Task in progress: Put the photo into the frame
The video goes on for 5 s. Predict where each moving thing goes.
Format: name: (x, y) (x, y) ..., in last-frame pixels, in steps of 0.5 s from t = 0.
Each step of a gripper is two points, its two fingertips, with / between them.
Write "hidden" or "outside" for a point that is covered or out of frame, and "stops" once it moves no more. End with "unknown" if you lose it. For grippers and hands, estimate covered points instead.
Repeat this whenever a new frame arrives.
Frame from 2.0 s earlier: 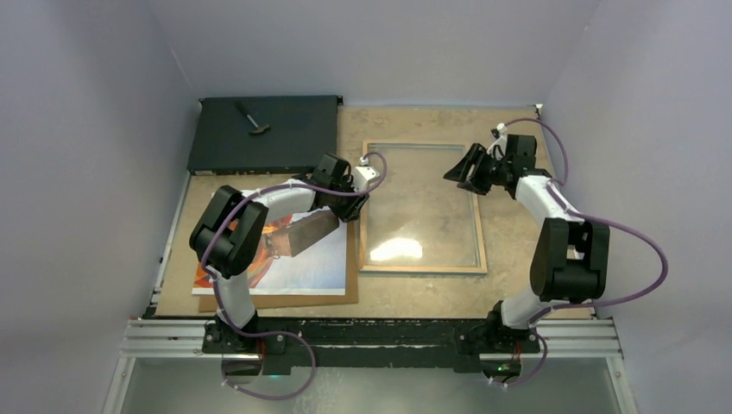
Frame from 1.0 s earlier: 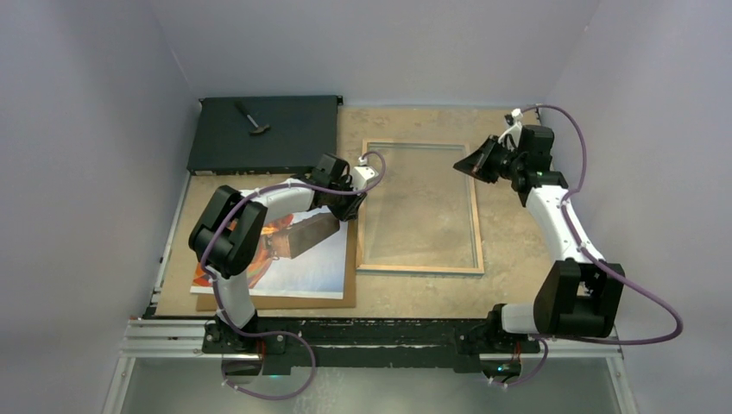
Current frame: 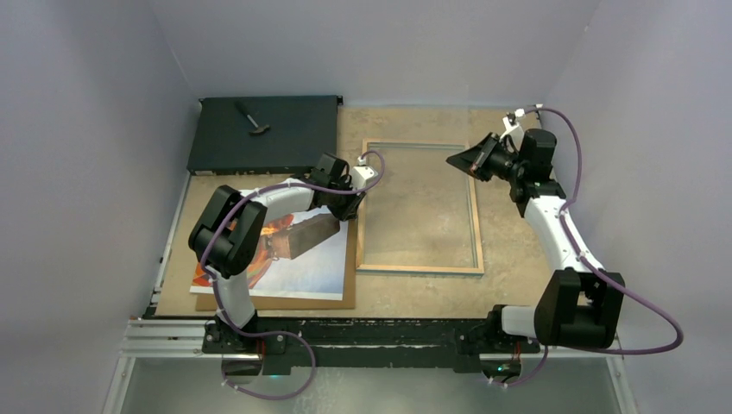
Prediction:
robot's right gripper: (448, 159)/(448, 159) (447, 159)/(447, 159) (445, 165)/(445, 165) (445, 166)/(445, 166) (443, 172)/(443, 172) (444, 174)/(444, 174) (445, 179)/(445, 179) (445, 181)/(445, 181) (446, 182)/(446, 182) (440, 179)/(445, 184) (423, 173)/(445, 183)

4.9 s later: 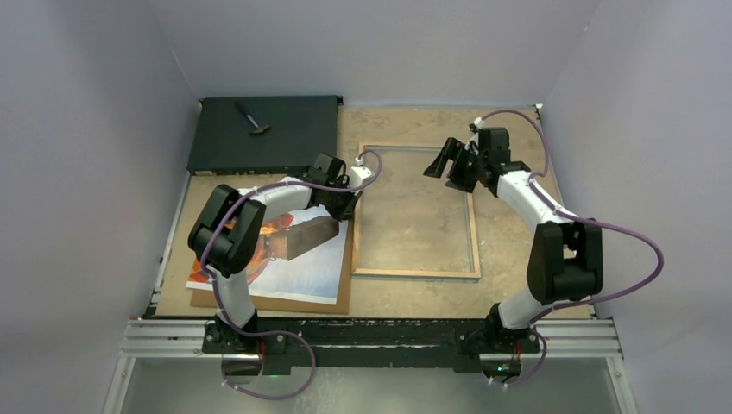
robot's right gripper: (425, 173)/(445, 183) (426, 179)/(454, 188) (419, 179)/(449, 183) (422, 183)/(453, 186) (430, 181)/(461, 187) (431, 184)/(461, 190) (432, 187)/(462, 193) (434, 189)/(464, 196) (438, 188)/(467, 194) (438, 189)/(467, 197) (455, 183)/(482, 195)

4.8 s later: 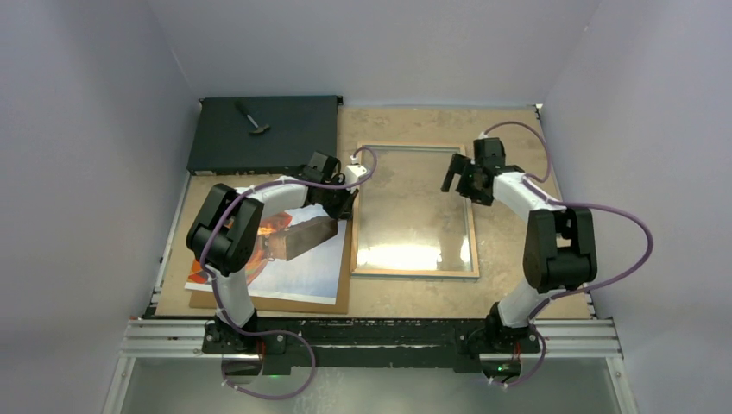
hot-air balloon photo: (272, 244) (280, 242) (287, 239) (287, 239) (287, 239) (287, 239) (287, 239) (287, 239) (336, 183) (389, 123) (433, 80)
wooden picture frame: (414, 209) (424, 209) stops
clear glass pane: (414, 209) (424, 209) stops
robot's left gripper: (352, 217)/(352, 217) (363, 219)/(363, 220) (342, 203)/(344, 205) (225, 190)/(240, 197) (225, 242)/(236, 249) (229, 249)/(238, 256) (227, 246)/(236, 253) (228, 246)/(235, 252) (229, 243)/(237, 250) (225, 212)/(236, 219) (227, 211)/(238, 219)
robot's right gripper: (444, 189)/(472, 199) (452, 177)/(478, 188) (384, 188)/(412, 193) (330, 195)/(358, 195) (326, 191)/(352, 186) (335, 198)/(355, 192) (335, 205)/(353, 200) (335, 206)/(350, 202) (348, 209)/(349, 209) (383, 136)/(383, 136) (452, 80)/(452, 80)

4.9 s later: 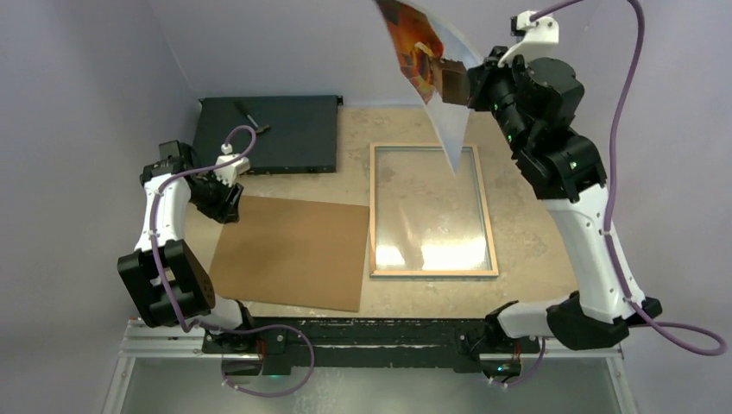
hot-air balloon photo: (435, 71) (421, 149) (413, 213) (423, 217) (420, 226) (421, 222) stops
robot's left gripper: (227, 211)/(238, 219) (228, 211)/(239, 218) (229, 211)/(239, 218) (230, 210)/(241, 217) (232, 210)/(242, 217) (237, 210)/(247, 218) (240, 213)/(251, 221) (249, 215)/(259, 223) stops
robot's right gripper: (465, 70)/(465, 70) (380, 196)/(380, 196) (371, 220)/(371, 220) (386, 240)/(386, 240) (379, 257)/(379, 257) (384, 255)/(389, 243) (362, 276)/(385, 249) (394, 286)/(427, 289) (409, 279)/(436, 297) (423, 269)/(443, 291) (429, 268)/(443, 285)

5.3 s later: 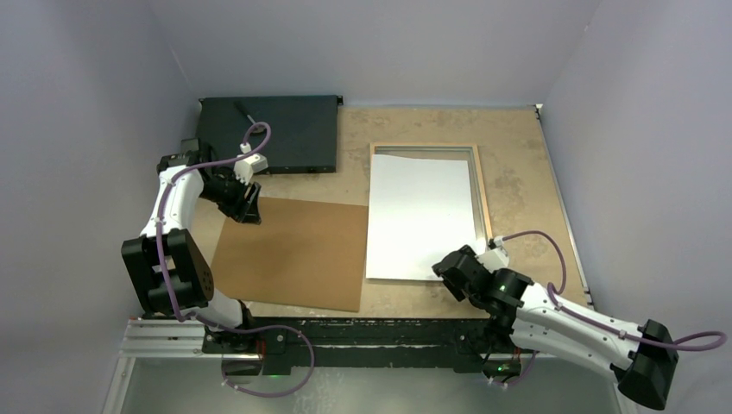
robot's left gripper: (252, 213)/(261, 220) (252, 213)/(261, 220) (264, 213)/(272, 220) (309, 217)/(315, 227) (326, 222)/(332, 232) (323, 220)/(330, 231) (321, 221)/(327, 231) (319, 221)/(326, 232) stops
robot's right gripper: (435, 266)/(446, 279) (439, 259)/(447, 269) (384, 229)/(408, 235) (407, 248)/(434, 260) (421, 282)/(447, 296) (428, 274)/(447, 288) (432, 268)/(447, 280) (431, 264)/(449, 278) (427, 267)/(449, 284) (429, 260)/(450, 276) (431, 252)/(451, 269)

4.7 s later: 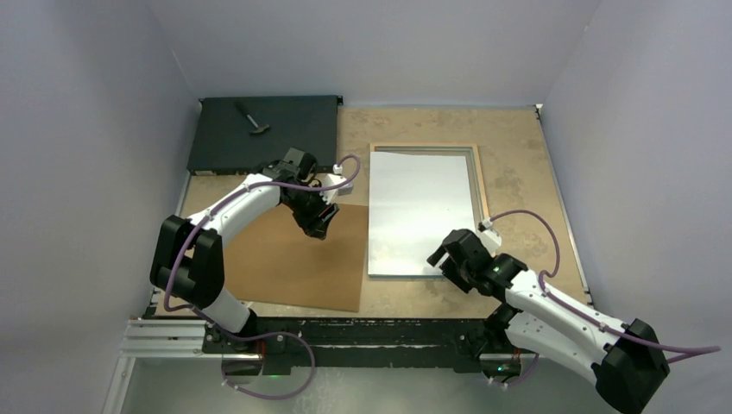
robot's left gripper: (318, 226)/(325, 237) (318, 228)/(324, 239) (322, 224)/(329, 233) (338, 200)/(346, 207) (345, 198)/(353, 205) (291, 169)/(301, 173) (263, 186)/(274, 189) (260, 191)/(270, 193) stops
robot's right gripper: (430, 258)/(451, 275) (432, 250)/(453, 267) (436, 248)/(453, 264) (442, 249)/(457, 263) (428, 212)/(444, 221) (359, 162)/(368, 162) (351, 175)/(357, 174) (364, 179)/(368, 178) (367, 178)/(372, 178) (372, 177)/(377, 177) (378, 178)/(382, 178)

